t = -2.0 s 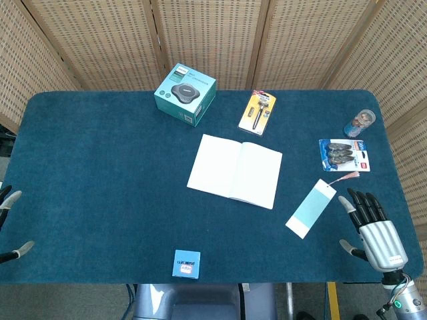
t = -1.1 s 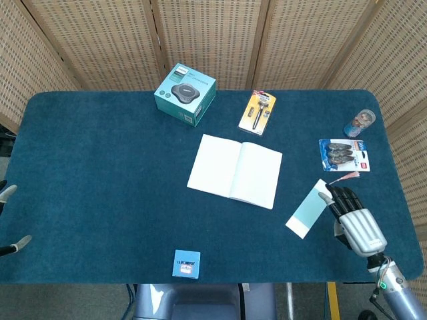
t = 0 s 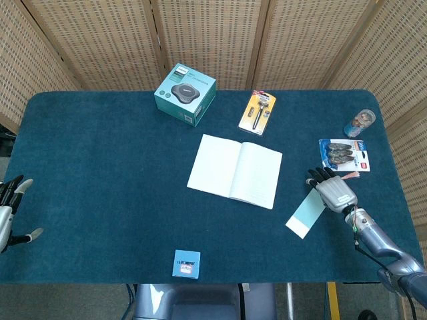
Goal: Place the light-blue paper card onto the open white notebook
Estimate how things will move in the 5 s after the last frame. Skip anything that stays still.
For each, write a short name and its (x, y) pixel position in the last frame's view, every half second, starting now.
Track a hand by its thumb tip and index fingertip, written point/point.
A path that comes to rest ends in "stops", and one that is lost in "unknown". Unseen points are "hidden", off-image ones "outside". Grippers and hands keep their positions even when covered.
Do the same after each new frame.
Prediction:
light-blue paper card with tassel: (311, 209) (311, 209) (313, 209) (324, 212) (333, 216) stops
left robot hand: (43, 229)/(32, 180) (43, 231)/(34, 181) (43, 232)/(33, 183) (45, 233)/(36, 183) (47, 233)/(40, 184) (48, 233)/(43, 184) (49, 233)/(44, 185) stops
right robot hand: (323, 202)/(307, 181) (327, 203)/(313, 182) (331, 205)/(317, 185) (349, 210)/(336, 190) (366, 218)/(351, 195) (365, 222)/(349, 191) (349, 227)/(332, 196) (337, 228)/(320, 201) (337, 229)/(319, 203) stops

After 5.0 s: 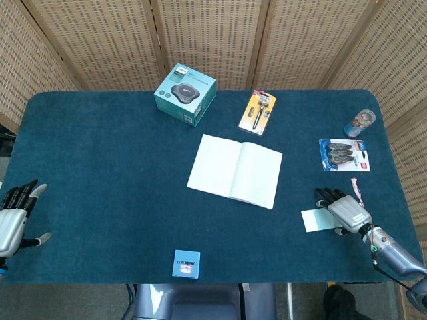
light-blue paper card with tassel: (334, 217) (333, 219) (332, 219) (333, 221) (330, 207) (301, 169) (250, 151) (229, 154) (228, 154) (227, 157) (224, 162)
left robot hand: (51, 233)/(46, 185) (51, 234)/(47, 185) (51, 234)/(47, 185) (51, 234)/(47, 185) (50, 233)/(45, 184) (47, 229)/(41, 180) (43, 225)/(35, 177) stops
right robot hand: (335, 229)/(317, 203) (334, 229)/(317, 207) (334, 229)/(316, 207) (333, 231)/(317, 209) (332, 218)/(317, 195) (303, 183)/(284, 162) (242, 167)/(225, 149) (217, 172)/(201, 158) (215, 175)/(198, 164) (215, 179)/(198, 170) (213, 180)/(198, 169)

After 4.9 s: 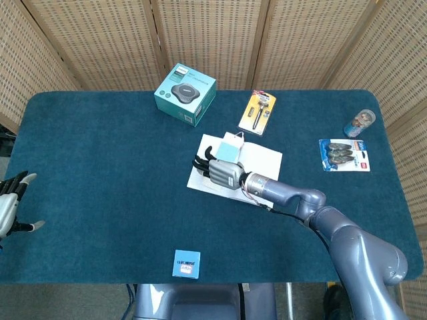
right robot hand: (215, 181)/(198, 171) (208, 173)/(196, 158) (219, 176)/(204, 159) (223, 179)/(208, 165) (227, 185)/(213, 173) (231, 188)/(217, 178) (233, 190)/(220, 180) (234, 190)/(220, 181) stops

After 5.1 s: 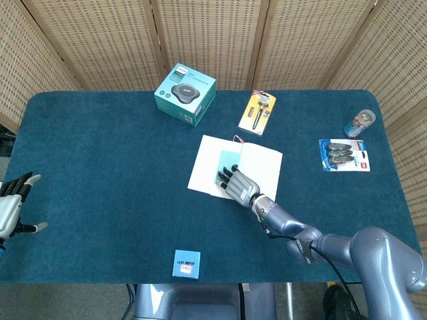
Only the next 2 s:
left robot hand: (47, 223)/(41, 176) (47, 223)/(41, 176) (47, 223)/(40, 176) (46, 224)/(39, 175) (39, 229)/(29, 179)
right robot hand: (233, 193)/(220, 184) (232, 192)/(218, 182) (231, 191)/(218, 179) (242, 185)/(220, 157) (316, 201)/(312, 157)

